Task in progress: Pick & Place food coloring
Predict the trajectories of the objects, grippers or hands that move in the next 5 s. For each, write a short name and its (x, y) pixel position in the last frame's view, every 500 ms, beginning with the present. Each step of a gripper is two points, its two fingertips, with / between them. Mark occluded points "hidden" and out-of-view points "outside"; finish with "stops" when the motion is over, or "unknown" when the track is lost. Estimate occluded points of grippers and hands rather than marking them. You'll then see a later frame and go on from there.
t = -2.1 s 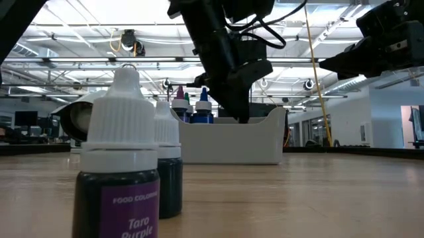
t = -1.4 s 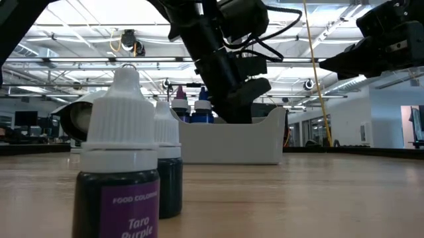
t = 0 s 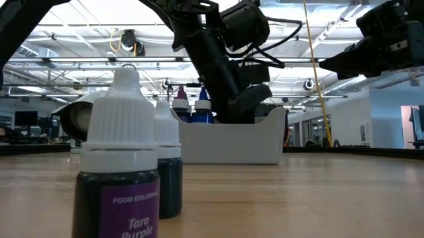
robot's left gripper: (250, 141)/(256, 143) (257, 109)/(269, 109) (229, 26)/(231, 11) (201, 22)/(191, 13) (232, 6)/outside (242, 48)/(193, 22) (213, 75)/(148, 64) (168, 146)/(81, 159) (174, 146)/(97, 159) (191, 139)/(119, 154) (184, 143)/(103, 155)

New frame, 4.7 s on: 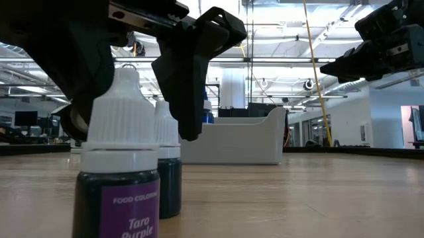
dark blue food coloring bottle: (161, 160) (161, 160) (161, 160) (171, 160) (176, 159) (176, 159) (176, 159) (176, 159) (177, 159) (191, 159) (196, 159)
robot's left gripper: (190, 141)/(118, 154) (187, 142)/(110, 154) (189, 143)/(116, 154) (217, 132)/(152, 141) (198, 139)/(126, 146) (197, 141)/(126, 145) (198, 140)/(126, 145) (189, 144)/(110, 148) (189, 140)/(147, 143) (170, 141)/(162, 142) (192, 138)/(170, 141)

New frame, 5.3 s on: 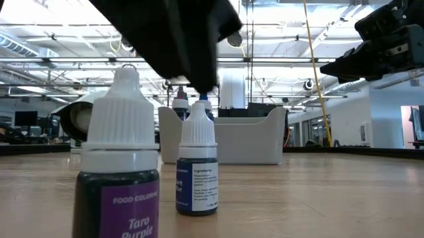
magenta-labeled food coloring bottle: hidden hidden hidden hidden hidden (211, 40) (229, 66) (240, 103) hidden hidden hidden
robot's left gripper: (207, 95)/(174, 84) (164, 106)/(106, 89) (147, 157)/(91, 161) (135, 158)/(78, 162) (128, 158)/(95, 161) (149, 124)/(129, 121) (256, 50)/(254, 49) (238, 111)/(237, 112) (240, 123)/(239, 124) (238, 132)/(237, 133) (237, 136)/(237, 137)

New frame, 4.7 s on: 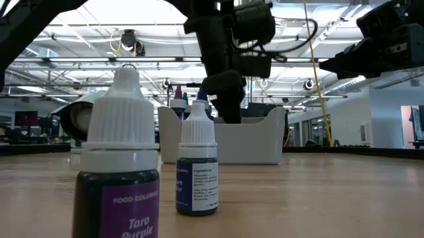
robot's left gripper: (239, 134)/(239, 135) (237, 141)/(237, 141) (240, 145)/(239, 146) (239, 144)/(239, 144) (247, 129)/(247, 128) (187, 16)/(183, 12) (119, 35)/(119, 35) (130, 65)/(129, 64) (135, 79)/(134, 78) (135, 77)/(135, 77) (137, 71)/(136, 70)
robot's right gripper: (324, 69)/(324, 69) (324, 69)/(324, 69) (323, 68)/(323, 68) (323, 64)/(323, 64) (322, 58)/(322, 58) (322, 62)/(322, 62) (322, 72)/(322, 72) (309, 50)/(309, 50) (253, 15)/(253, 15) outside outside

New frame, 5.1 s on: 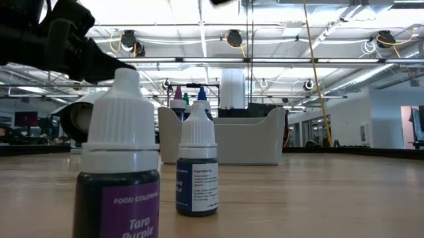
dark blue food coloring bottle: (197, 159) (197, 159) (197, 159) (197, 159) (198, 160) (203, 140) (202, 33) (229, 32) (238, 95) (246, 118) (246, 120)
robot's right gripper: outside (155, 105)/(140, 105) (193, 167)/(172, 155) (190, 169)/(175, 160) (180, 156)/(169, 151) (184, 160)/(176, 157) (192, 31)/(188, 35) (229, 22)/(229, 23) (235, 103)/(236, 102) (243, 117)/(244, 116) (242, 119)/(243, 118)

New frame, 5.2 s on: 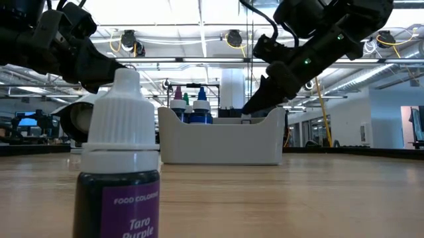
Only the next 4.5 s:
robot's left gripper: (134, 74)/(133, 72) (134, 74)/(133, 72) (134, 74)/(133, 72) (134, 74)/(133, 72) (134, 74)/(133, 72) (132, 82)/(131, 80) outside outside (186, 0)/outside (168, 119)/(70, 78)
robot's right gripper: (242, 119)/(243, 119) (243, 120)/(243, 120) (243, 120)/(243, 120) (242, 120)/(244, 120) (269, 56)/(269, 57) (314, 75)/(314, 75) (347, 48)/(347, 48) (352, 43)/(352, 43) stops

